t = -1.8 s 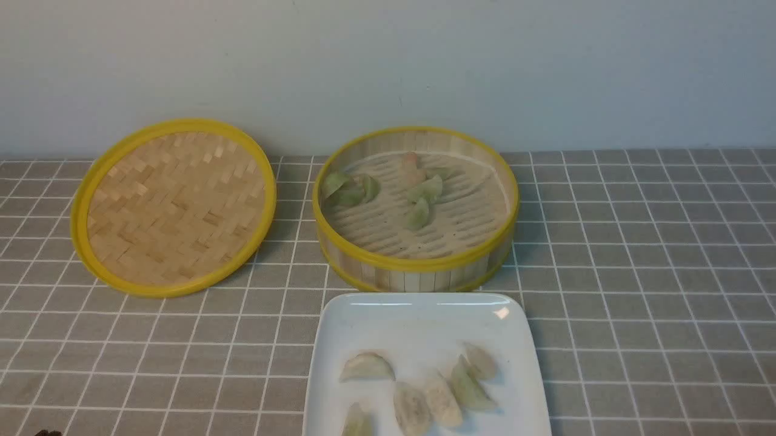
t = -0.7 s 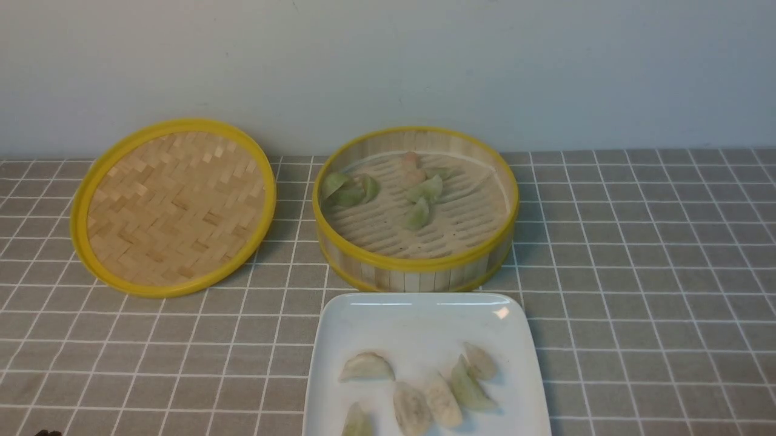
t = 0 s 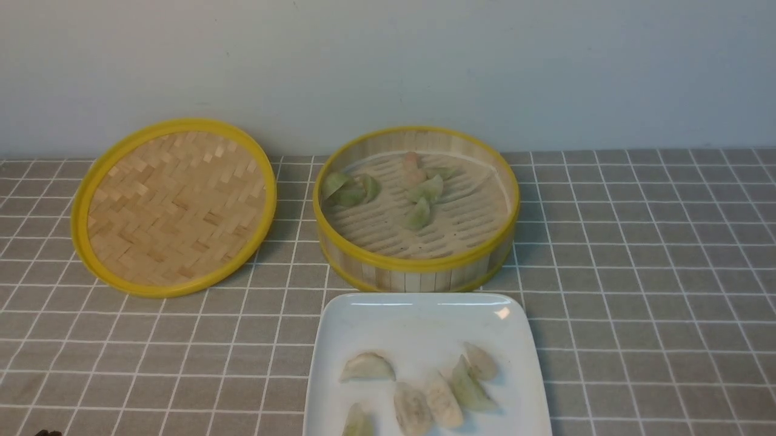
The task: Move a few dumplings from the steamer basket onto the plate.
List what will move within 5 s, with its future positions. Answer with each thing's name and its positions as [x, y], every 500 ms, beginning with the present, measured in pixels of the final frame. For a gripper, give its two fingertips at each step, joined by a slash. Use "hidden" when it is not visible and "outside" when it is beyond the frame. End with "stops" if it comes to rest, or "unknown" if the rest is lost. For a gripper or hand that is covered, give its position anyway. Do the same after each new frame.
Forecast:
green dumpling: [418, 214] [418, 214] [418, 214] [418, 214] [418, 214] [416, 214] [410, 173] [428, 293] [428, 304] [428, 314] [428, 316]
robot's right gripper: outside outside [625, 180]/[625, 180] [439, 164]/[442, 164] [410, 208]/[445, 200] [408, 218]/[424, 215] [404, 169]/[416, 166] [431, 273]/[442, 270] [411, 280]/[453, 262] [417, 147]/[459, 137] [408, 194]/[446, 184]

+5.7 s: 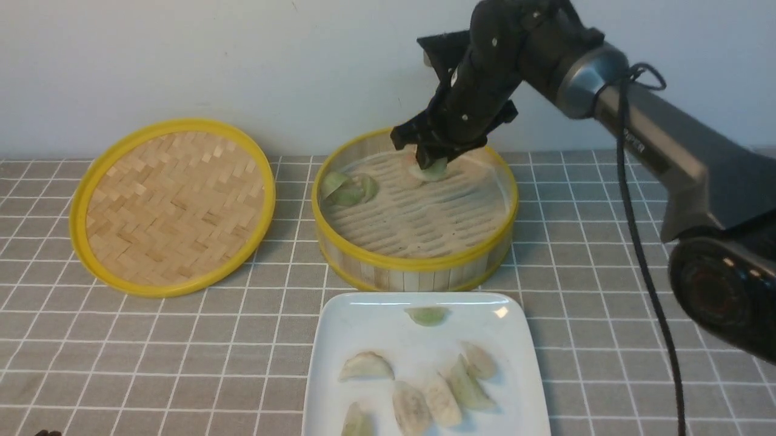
green dumpling: [429, 168] [424, 286] [440, 344] stops
white dumpling: [443, 401] [443, 401] [430, 383] [438, 390] [442, 394] stops
robot's right gripper: [424, 161]/[440, 157] [420, 272]/[438, 265] [418, 326]/[454, 305] [436, 150]/[478, 134] [490, 118]/[497, 116] [743, 134]/[743, 134] outside outside outside outside outside

